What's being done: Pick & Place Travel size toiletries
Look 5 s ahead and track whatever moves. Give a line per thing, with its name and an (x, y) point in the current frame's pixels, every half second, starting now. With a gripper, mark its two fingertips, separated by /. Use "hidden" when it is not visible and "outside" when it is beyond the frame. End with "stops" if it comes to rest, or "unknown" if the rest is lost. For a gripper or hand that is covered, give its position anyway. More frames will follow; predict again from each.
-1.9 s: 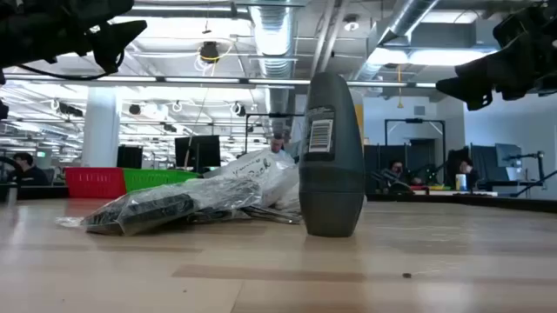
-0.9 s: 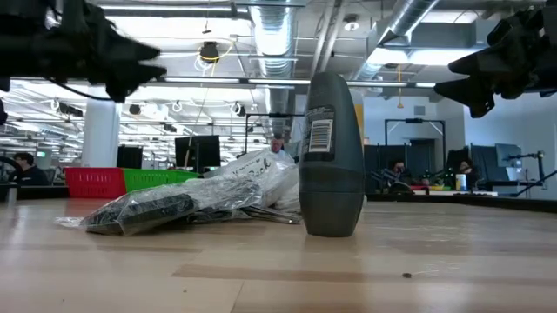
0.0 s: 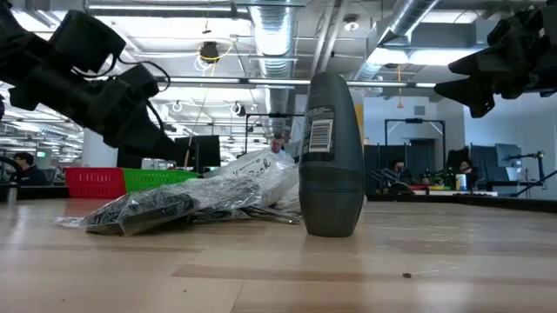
small dark item in clear wrapper: (181, 190) (181, 190) (181, 190) (181, 190) (183, 187) (207, 157) (252, 91) (279, 29) (310, 11) (326, 7) (326, 7)
robot's left gripper: (182, 160)/(181, 154) (168, 191)/(166, 189) (160, 206)/(158, 206) (159, 207)/(159, 207) (167, 201)/(167, 201) (206, 164)/(206, 164) (258, 92)/(258, 91) (275, 35)/(276, 32) (317, 29)/(319, 26) (327, 18)/(328, 14) (327, 18)/(328, 14)
robot's right gripper: (445, 69)/(432, 88) (445, 69)/(432, 88) (445, 69)/(432, 88) (445, 69)/(432, 88) (445, 69)/(432, 88) (442, 70)/(431, 89) (438, 49)/(427, 71) (416, 19)/(405, 40) (361, 2)/(357, 18) outside/(343, 6) outside

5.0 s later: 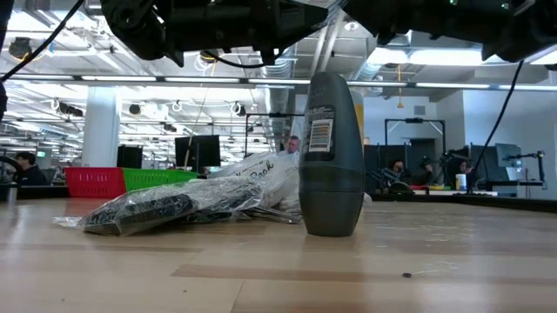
small dark item in clear wrapper: (326, 7) (327, 7) (330, 9) (350, 15) (437, 36) (513, 64) (555, 103) hidden hidden hidden hidden
robot's right gripper: outside outside outside outside (420, 12)/(416, 17) outside/(551, 42) outside outside outside outside outside

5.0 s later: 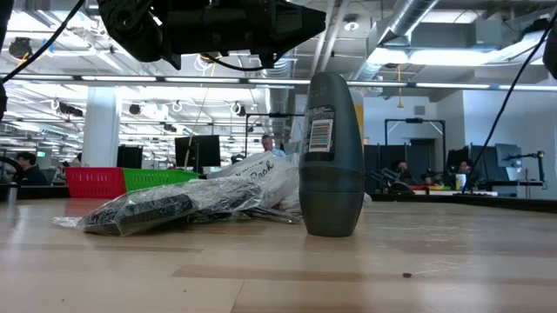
black brush in clear wrapper: (137, 211) (137, 211) (137, 211) (137, 211) (137, 211) (137, 211) (121, 213) stops
robot's left gripper: (325, 25)/(327, 18) (325, 25)/(327, 18) (325, 26)/(327, 19) (324, 60)/(326, 53) (305, 117)/(307, 113) (295, 145)/(296, 141) (296, 167)/(296, 161) (295, 166)/(294, 160) (298, 157)/(298, 156) (296, 139)/(296, 137) (286, 160)/(286, 147)
robot's right gripper: outside outside outside outside outside (540, 70)/(509, 114) (515, 64)/(486, 106) stops

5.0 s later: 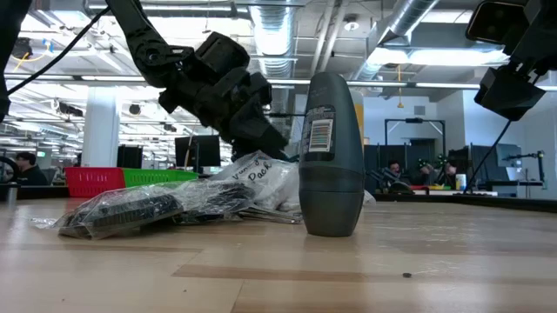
white vanity pack bag: (255, 177) (254, 177) (255, 177) (264, 113) (282, 51) (308, 25) (359, 32) (369, 29) (381, 36) (391, 42) (402, 45)
black brush in clear wrapper: (117, 213) (117, 213) (105, 214) (97, 215) stops
robot's left gripper: (286, 160)/(286, 147) (280, 167)/(278, 153) (262, 177)/(262, 176) (280, 92)/(280, 91) (287, 35)/(287, 35) (301, 9)/(301, 9) (351, 15)/(352, 14) (359, 10)/(359, 10) (369, 21)/(369, 20) (378, 24)/(378, 22) (377, 27)/(379, 20)
robot's right gripper: (515, 67)/(485, 108) (516, 66)/(485, 108) (515, 66)/(485, 107) (514, 66)/(484, 107) (487, 25)/(456, 71) outside/(410, 38) (403, 15)/(391, 44) (398, 0)/(387, 26) outside/(385, 20) (394, 12)/(393, 13) (409, 12)/(409, 12)

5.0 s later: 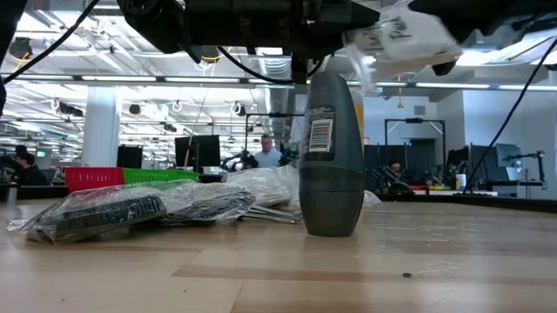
white vanity pack bag: (402, 45) (489, 43) hidden hidden hidden hidden hidden hidden hidden hidden hidden
robot's left gripper: (377, 27)/(379, 20) (376, 28)/(379, 19) (376, 28)/(379, 18) (376, 26)/(379, 17) (376, 26)/(379, 17) (376, 27)/(379, 17) (376, 27)/(379, 17) (376, 27)/(379, 17) (378, 40)/(380, 31) (364, 89)/(367, 80) (354, 113)/(359, 98)
robot's right gripper: (409, 12)/(409, 12) (505, 6)/(505, 6) outside outside outside outside outside outside outside outside outside

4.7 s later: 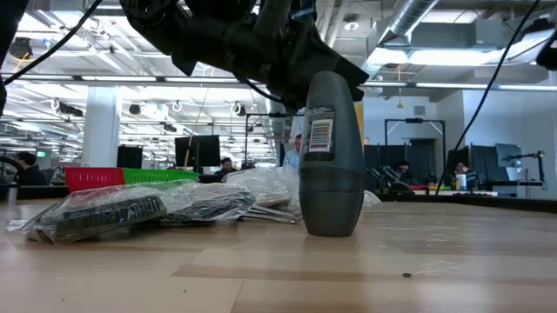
grey roll-on deodorant: hidden hidden hidden hidden hidden hidden (287, 97) (250, 106) (205, 121) (186, 132) (176, 140)
robot's left gripper: (363, 94)/(367, 80) (353, 115)/(358, 100) (344, 127)/(346, 113) (350, 147)/(353, 136) (355, 158)/(358, 151) (355, 154)/(358, 148) (323, 98)/(326, 91) (254, 97)/(258, 92) (207, 119)/(215, 118) (189, 128)/(197, 127) (174, 135)/(183, 135)
robot's right gripper: outside outside outside/(555, 70) outside/(551, 66) outside/(547, 59) outside/(541, 58) (537, 25)/(502, 61) (499, 40)/(476, 70) (473, 72)/(456, 94) (445, 112)/(432, 126) (439, 109)/(427, 123)

